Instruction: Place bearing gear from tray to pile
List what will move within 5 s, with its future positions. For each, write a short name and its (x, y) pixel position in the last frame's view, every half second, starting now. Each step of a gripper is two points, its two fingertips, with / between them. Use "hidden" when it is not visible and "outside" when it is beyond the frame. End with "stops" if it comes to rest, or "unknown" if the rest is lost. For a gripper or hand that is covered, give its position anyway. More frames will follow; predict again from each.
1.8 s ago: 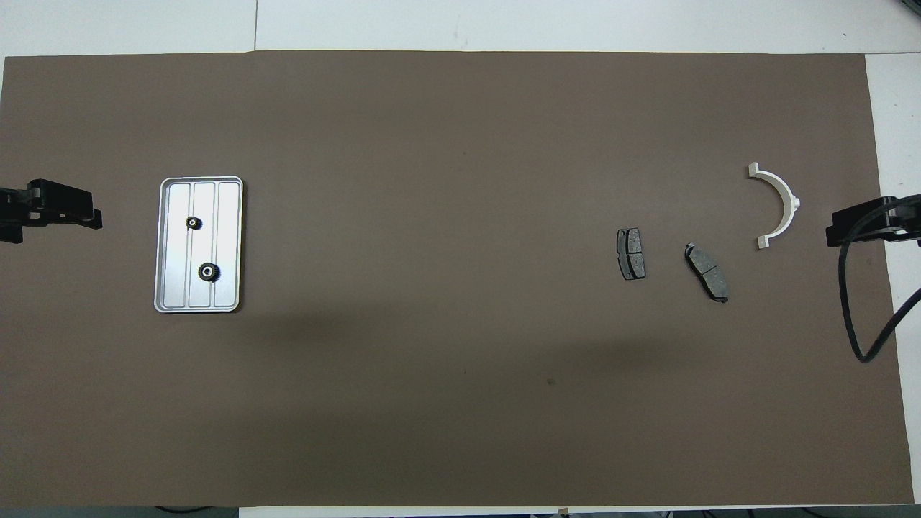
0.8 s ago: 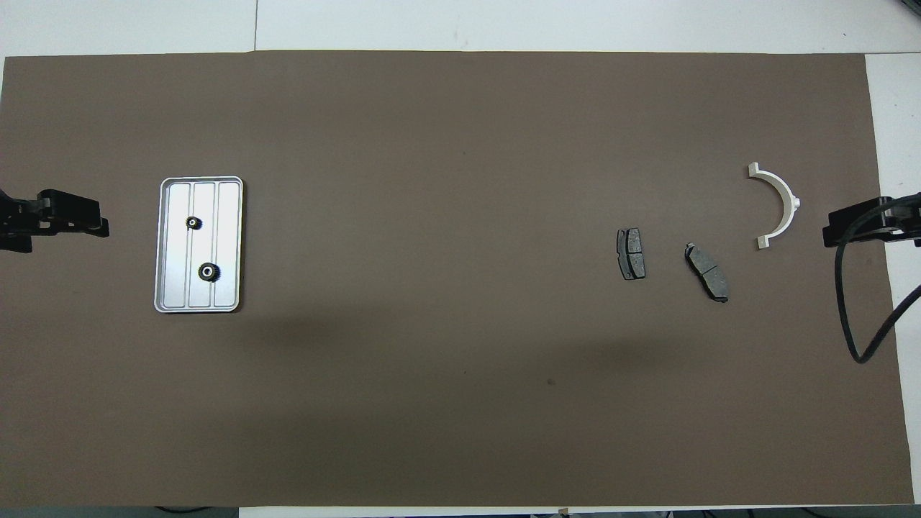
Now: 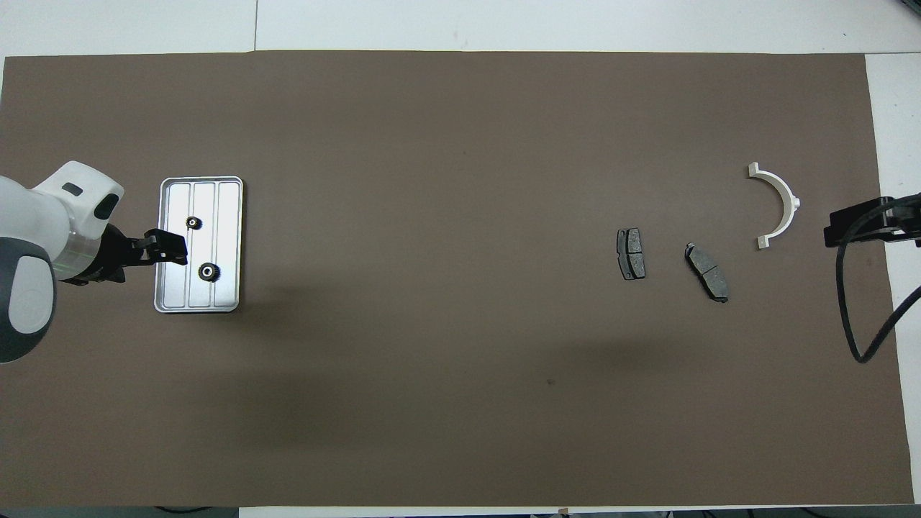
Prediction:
larger black bearing gear: (209, 272) (209, 272) (209, 272) (209, 272) (209, 272) (209, 272) (209, 272) (209, 272) (223, 263) (258, 245) hidden
robot's left gripper: (181, 256)/(123, 273) (214, 253)/(162, 270) (222, 257)/(176, 272) (229, 266)/(188, 278) (229, 266)/(188, 277) (225, 263)/(189, 273) (224, 261)/(189, 271) (217, 262)/(198, 267) (214, 255)/(195, 261) (304, 234)/(287, 246) (418, 242)/(404, 257)
robot's right gripper: (919, 236)/(833, 237) (917, 237)/(832, 238) (917, 238)/(832, 238) (917, 238)/(832, 238) (917, 238)/(831, 239) (916, 239)/(831, 239) (917, 239)/(832, 239) outside/(842, 239) outside/(837, 240) outside/(837, 242) outside/(850, 225)

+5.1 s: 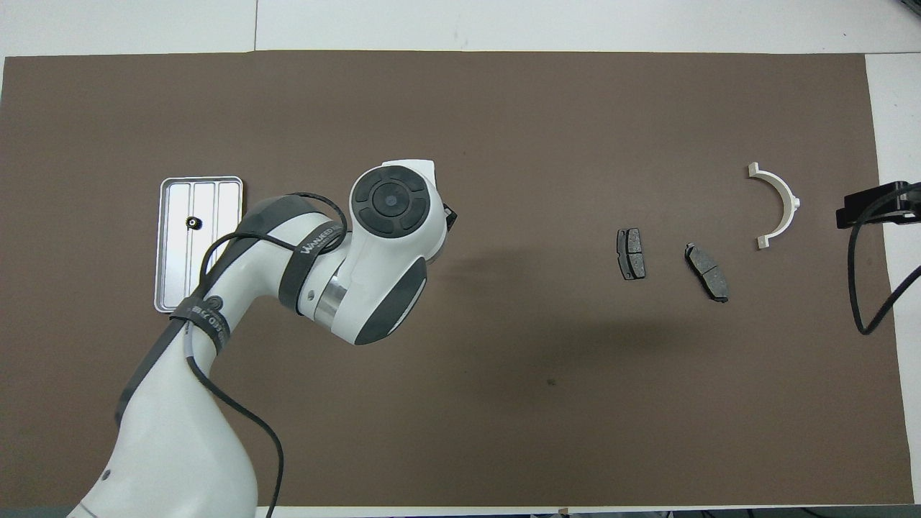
robot's left gripper: (429, 242)/(415, 257) (446, 242)/(434, 257) (453, 241)/(442, 255) (450, 242)/(438, 258) (431, 215)/(405, 253) (322, 178)/(288, 211) (224, 183)/(183, 202) (197, 191)/(158, 205) (200, 210)/(165, 220) (204, 219)/(169, 229) (202, 217)/(171, 226)
robot's right gripper: outside/(845, 218) (900, 201)/(824, 200) (894, 198)/(821, 198) (877, 193)/(807, 194) (851, 190)/(786, 188) (752, 147)/(690, 149) (589, 178)/(529, 183) (504, 225)/(449, 225) (483, 247)/(431, 248) (475, 241)/(424, 241) (476, 241)/(426, 241)

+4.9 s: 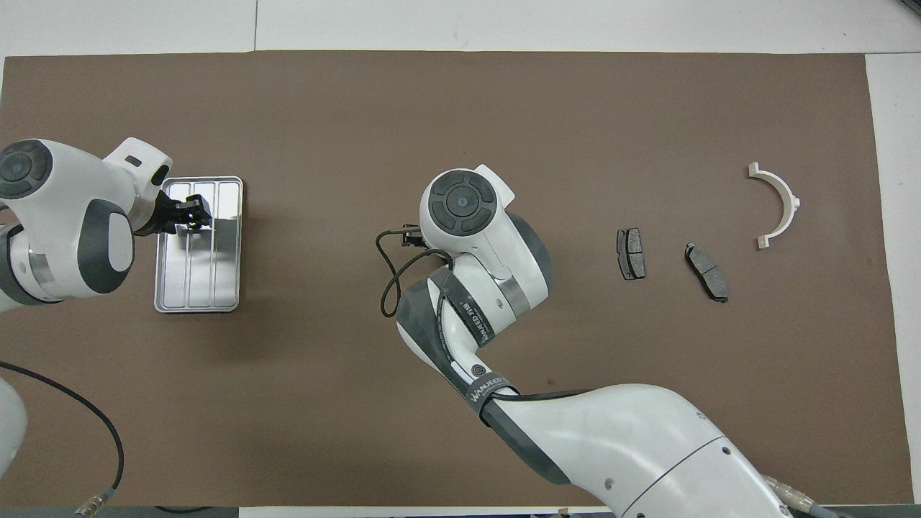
smaller black bearing gear: (193, 223) (193, 223) (193, 223) (193, 223) (193, 222) (206, 217) (272, 207) hidden hidden hidden hidden
robot's left gripper: (202, 218)/(171, 226) (202, 216)/(172, 224) (201, 216)/(175, 223) (200, 217)/(179, 223) (197, 217)/(185, 221) (202, 213)/(190, 218) (272, 200)/(261, 207) (396, 219)/(386, 229) (445, 223)/(436, 233) (456, 221)/(448, 231) (454, 227)/(445, 236)
robot's right gripper: (475, 240)/(424, 241) (479, 251)/(430, 251) (473, 256)/(423, 256) (474, 258)/(425, 257) (460, 258)/(440, 258) (459, 253)/(441, 253) (577, 185)/(556, 185) (753, 166)/(732, 170) (762, 182)/(742, 186) (760, 185)/(741, 190) (746, 189)/(727, 193)

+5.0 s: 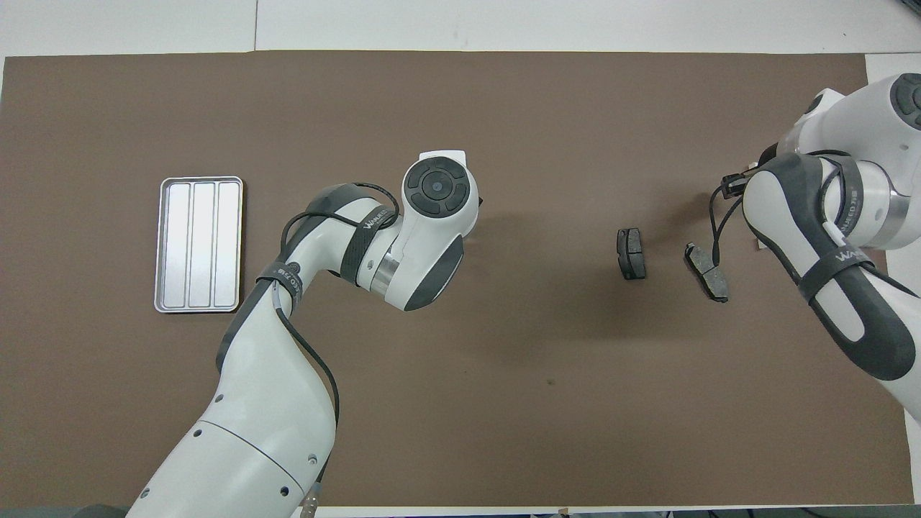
robot's left gripper: (454, 227)/(446, 236) (455, 225)/(444, 237) (454, 201)/(422, 239) (344, 154)/(306, 199) (242, 157)/(189, 196) (146, 187)/(79, 217) (114, 225)/(44, 253) (106, 231)/(37, 257) stops
robot's right gripper: (747, 188)/(729, 192) (735, 198)/(718, 202) (732, 202)/(713, 207) (748, 194)/(700, 204) (680, 176)/(622, 189) (554, 210)/(497, 218) (479, 208)/(426, 212) (480, 199)/(429, 202) (487, 218)/(439, 221) (481, 224)/(432, 227) (479, 229)/(435, 233)

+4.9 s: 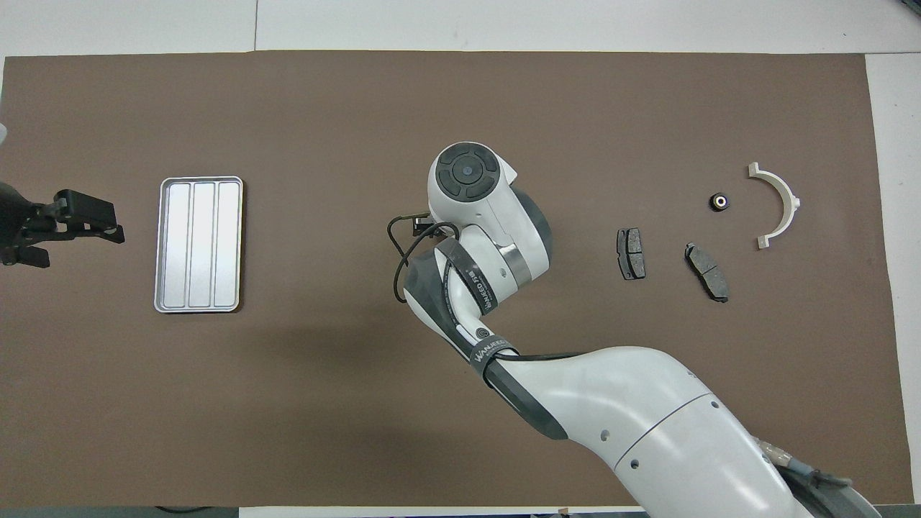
robot's right gripper: (482, 228)/(434, 231) (472, 233)/(437, 235) (461, 235)/(448, 236) (465, 228)/(452, 229) (560, 168)/(547, 170) (671, 161)/(658, 165) (686, 179)/(674, 182) (683, 197)/(671, 201) (678, 211)/(666, 215) (692, 206)/(658, 218) (746, 157)/(692, 174)

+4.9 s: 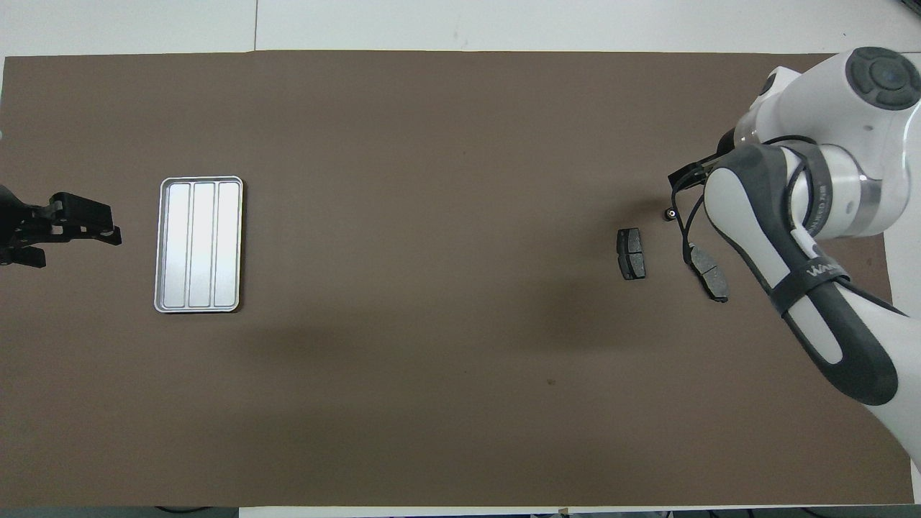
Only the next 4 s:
robot's right gripper: (727, 169)/(677, 186) (816, 159)/(747, 170) (858, 216)/(780, 219) (864, 227)/(785, 230) (891, 223)/(810, 223) (896, 229)/(815, 228) stops

